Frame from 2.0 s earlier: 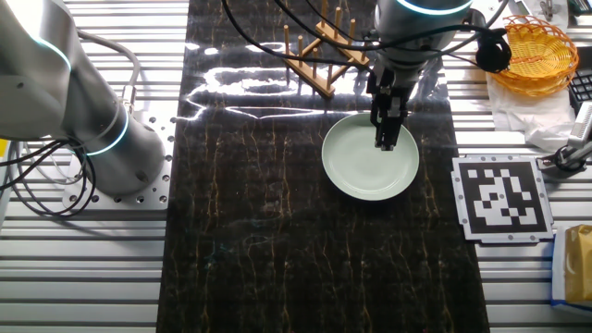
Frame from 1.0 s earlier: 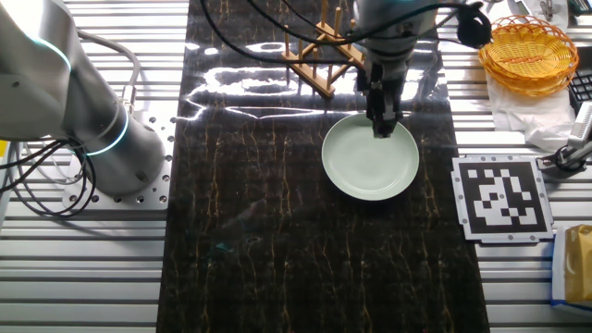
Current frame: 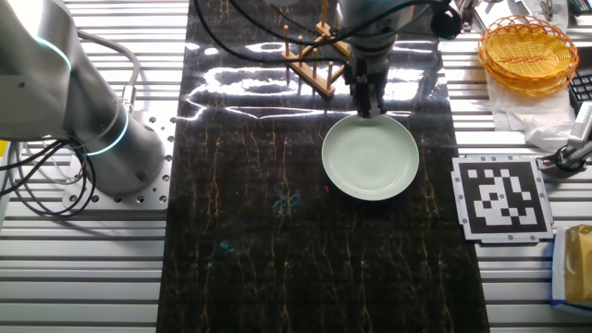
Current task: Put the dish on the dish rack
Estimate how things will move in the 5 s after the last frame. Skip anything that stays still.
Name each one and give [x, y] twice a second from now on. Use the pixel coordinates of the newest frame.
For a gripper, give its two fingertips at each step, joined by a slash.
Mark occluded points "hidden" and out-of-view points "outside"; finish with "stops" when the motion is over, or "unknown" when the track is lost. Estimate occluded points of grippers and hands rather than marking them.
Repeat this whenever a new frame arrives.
gripper: [364, 118]/[364, 118] [355, 115]/[355, 115] [337, 102]/[338, 104] [322, 99]/[325, 105] [320, 104]/[324, 109] [333, 116]/[338, 120] [354, 118]/[359, 124] [396, 118]/[397, 119] [402, 116]/[403, 118] [399, 116]/[399, 116] [389, 113]/[395, 121]

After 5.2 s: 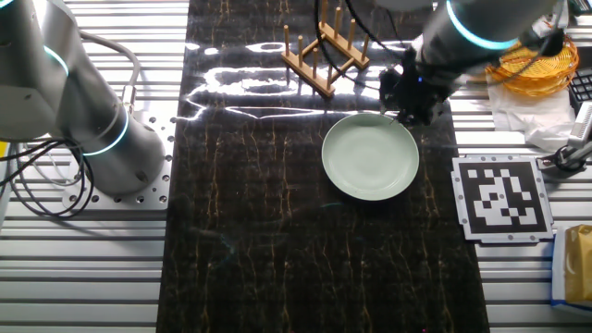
gripper: [386, 116]/[393, 123] [388, 125]/[389, 126] [385, 121]/[391, 130] [386, 118]/[392, 133] [383, 123]/[394, 150] [391, 156]/[397, 165] [402, 179]/[409, 190] [401, 179]/[407, 192] [400, 182]/[405, 191] [400, 182]/[404, 191] [397, 189]/[402, 198]

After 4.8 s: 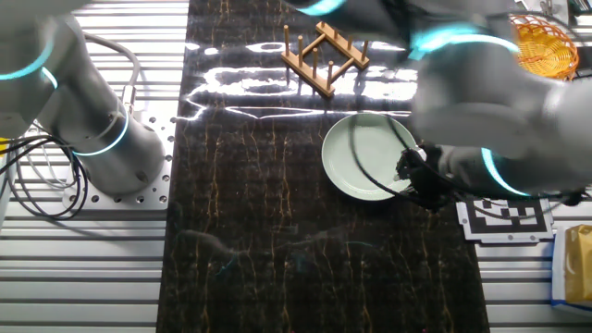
pale green plate: [370, 156] [370, 156] [370, 156] [370, 156] [370, 156] [369, 158] [370, 153] [370, 143] [368, 130] [362, 112] [356, 96]
gripper: [398, 184]/[403, 193] [395, 191]/[400, 199] [394, 191]/[400, 200] [394, 193]/[399, 202] [394, 194]/[399, 202] [396, 198]/[396, 199] [399, 194]/[400, 195] [400, 183]/[401, 184] [400, 171]/[400, 172] [392, 145]/[393, 145] [388, 124]/[389, 125]

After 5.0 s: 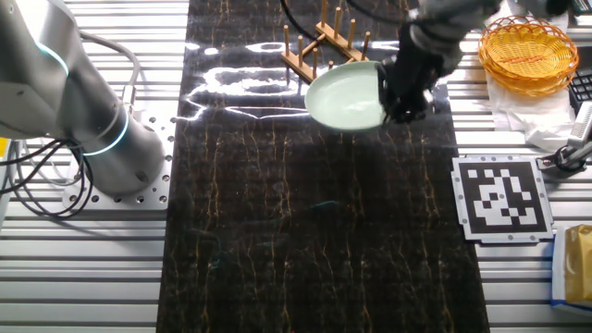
pale green plate: [356, 96] [358, 98] [357, 101] [356, 104] [355, 106] [358, 88] [365, 56] [373, 28] [379, 13] [379, 18] [379, 31]
gripper: [390, 123]/[390, 124] [390, 123]/[390, 123] [390, 123]/[391, 124] [391, 123]/[392, 123] [392, 123]/[392, 124] [398, 97]/[399, 97] [410, 51]/[411, 52] [410, 24]/[411, 25] [414, 3]/[415, 3] [415, 6]/[415, 6] [416, 7]/[417, 7]

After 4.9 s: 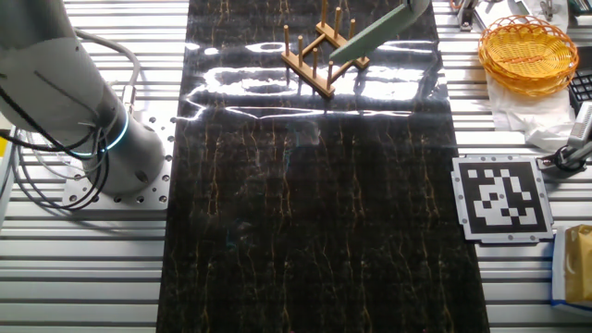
pale green plate: [379, 31] [380, 34] [380, 32] [380, 31] [377, 29] [361, 12] [347, 5] [339, 0] [343, 2] [331, 0] [333, 1]
gripper: [415, 9]/[416, 9] [417, 6]/[418, 6] [417, 7]/[418, 6] [417, 6]/[418, 6] outside outside outside outside outside outside outside

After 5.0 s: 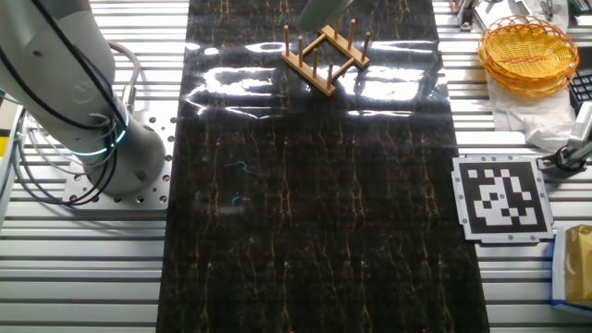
pale green plate: [333, 1] [334, 2] [335, 7] [337, 11] stops

